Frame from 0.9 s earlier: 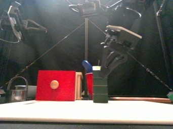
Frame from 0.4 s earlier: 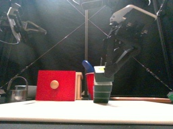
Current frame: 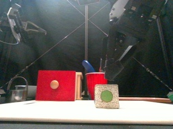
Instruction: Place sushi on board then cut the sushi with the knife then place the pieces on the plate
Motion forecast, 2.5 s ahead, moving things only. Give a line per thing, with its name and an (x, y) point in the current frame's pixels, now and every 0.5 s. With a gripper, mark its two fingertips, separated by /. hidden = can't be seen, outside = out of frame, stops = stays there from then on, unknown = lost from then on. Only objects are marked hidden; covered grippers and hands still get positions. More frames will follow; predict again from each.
left gripper: (46, 33)/(45, 34) (46, 33)/(45, 34) (46, 34)/(45, 35) (46, 36)/(44, 37) (45, 39)/(43, 40) (44, 41)/(43, 42)
right gripper: (109, 80)/(104, 73) (116, 56)/(113, 55) (121, 57)/(120, 56) (110, 61)/(108, 62) (107, 64)/(104, 65) (105, 65)/(102, 66)

